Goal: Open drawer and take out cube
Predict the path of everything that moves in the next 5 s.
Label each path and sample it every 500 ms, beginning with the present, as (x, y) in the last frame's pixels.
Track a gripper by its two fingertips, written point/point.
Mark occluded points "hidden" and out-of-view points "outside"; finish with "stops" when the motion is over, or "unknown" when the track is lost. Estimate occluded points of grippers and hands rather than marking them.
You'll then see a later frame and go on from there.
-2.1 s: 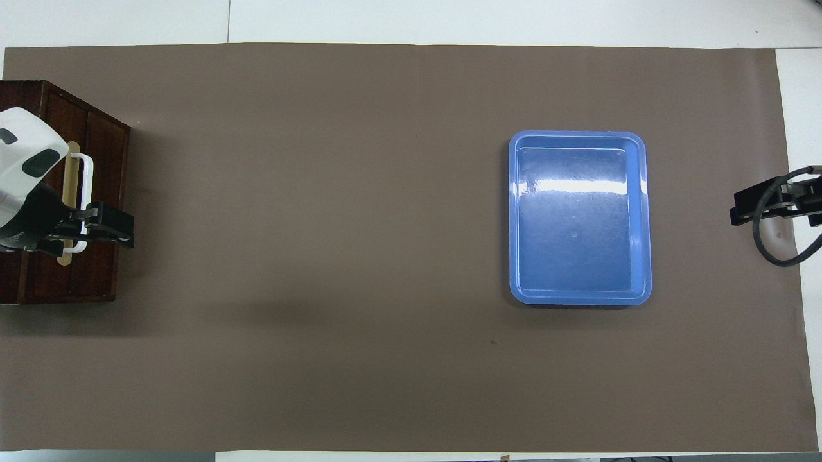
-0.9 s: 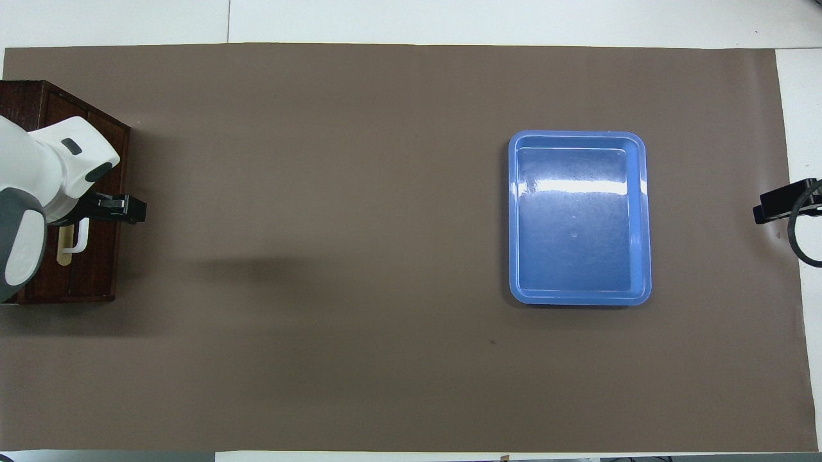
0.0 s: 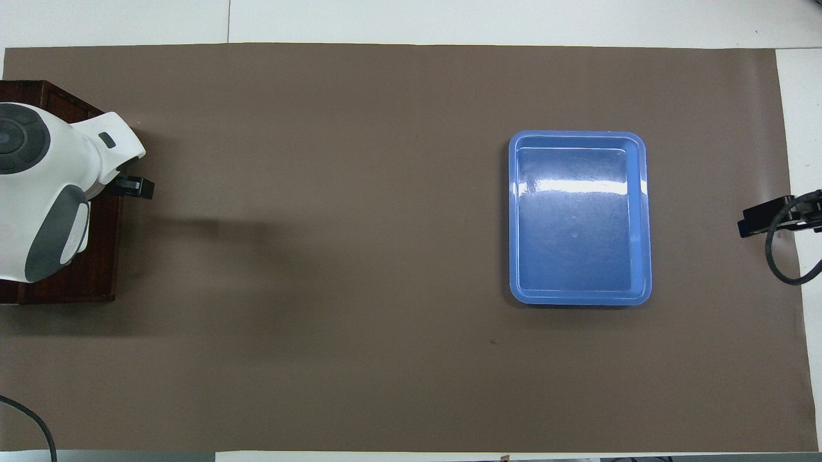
wooden drawer with white handle: (51, 196) (51, 196) (51, 196) (51, 196) (89, 199) (97, 198) stops
yellow cube: hidden hidden hidden hidden hidden hidden (117, 216) (117, 216) (117, 216) (113, 209) (155, 187)
robot's left gripper: (136, 190)/(75, 180) (141, 194)/(83, 185) (136, 196)/(78, 182) (141, 193)/(83, 181) (218, 187)/(163, 187) (233, 184)/(179, 188) (135, 140)/(81, 167) (105, 168)/(69, 214) (115, 188)/(98, 239) (114, 196)/(107, 226) (123, 161)/(118, 194)
robot's right gripper: (815, 223)/(746, 228) (799, 230)/(733, 232) (761, 248)/(701, 229) (698, 258)/(648, 223) (644, 259)/(604, 212) (596, 258)/(565, 206) (544, 254)/(521, 199) (517, 251)/(499, 195) (509, 255)/(491, 200) (505, 255)/(487, 200) (494, 250)/(479, 194)

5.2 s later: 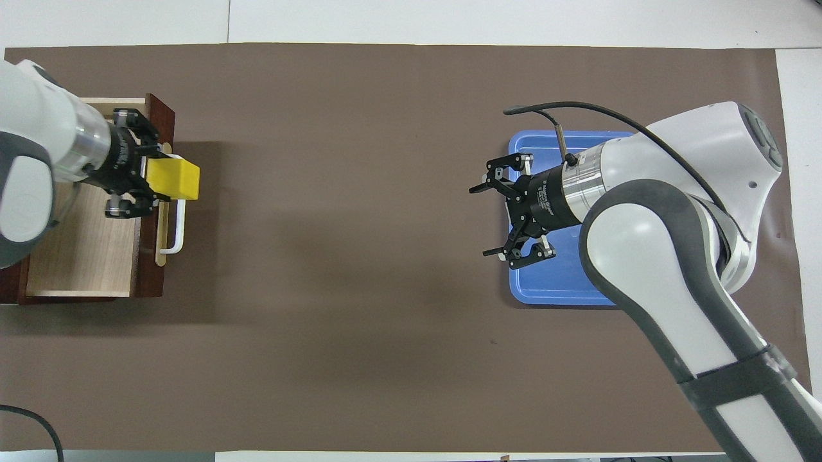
wooden drawer with white handle: (99, 198) (99, 198) (99, 198) (99, 198) (99, 198) (99, 198) (99, 198) (99, 198) (99, 198) (81, 198) (62, 198)
yellow cube: (173, 178) (314, 192) (367, 211) (372, 215) (376, 218) (376, 218) (377, 218) (383, 214) (513, 176) (533, 202) (548, 230)
robot's left gripper: (171, 162)/(168, 196) (299, 177)/(307, 210) (358, 202)/(365, 234) (358, 201)/(365, 232) (362, 204)/(369, 235) (362, 204)/(369, 235) (363, 205)/(369, 236) (342, 191)/(350, 242) (202, 166)/(207, 219) (104, 166)/(97, 218) (76, 174)/(62, 227)
robot's right gripper: (486, 249)/(473, 193) (445, 253)/(434, 200) (414, 241)/(407, 190) (391, 239)/(382, 188) (383, 244)/(373, 192) (386, 247)/(375, 196) (381, 236)/(376, 204) (389, 230)/(384, 199) (516, 195)/(512, 164) (580, 227)/(576, 198) (563, 255)/(558, 228)

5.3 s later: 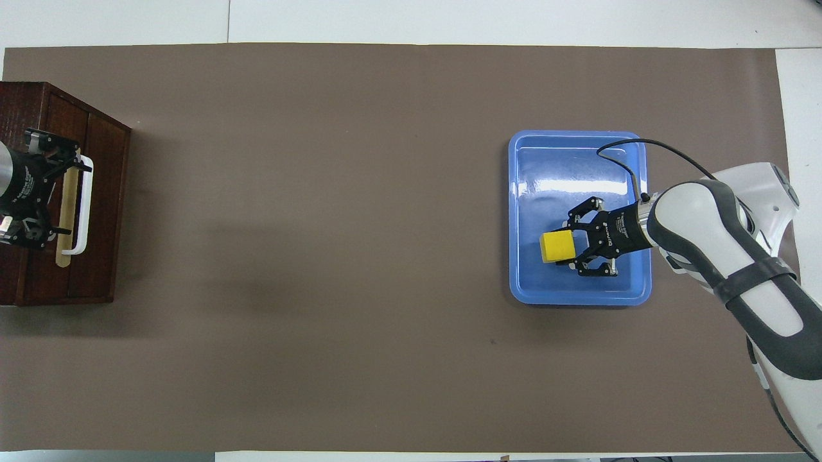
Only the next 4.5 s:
robot's left gripper: (81, 169)/(64, 227) (99, 213)/(31, 244) (113, 230)/(43, 243) (121, 236)/(50, 246) (124, 236)/(52, 246) (124, 236)/(53, 245) (131, 234)/(62, 244) stops
robot's right gripper: (557, 261)/(553, 234) (550, 272)/(545, 246) (549, 279)/(541, 244) (551, 278)/(542, 234) (591, 227)/(578, 176) (697, 215)/(647, 178) (797, 194)/(730, 206) (807, 205)/(741, 215) stops

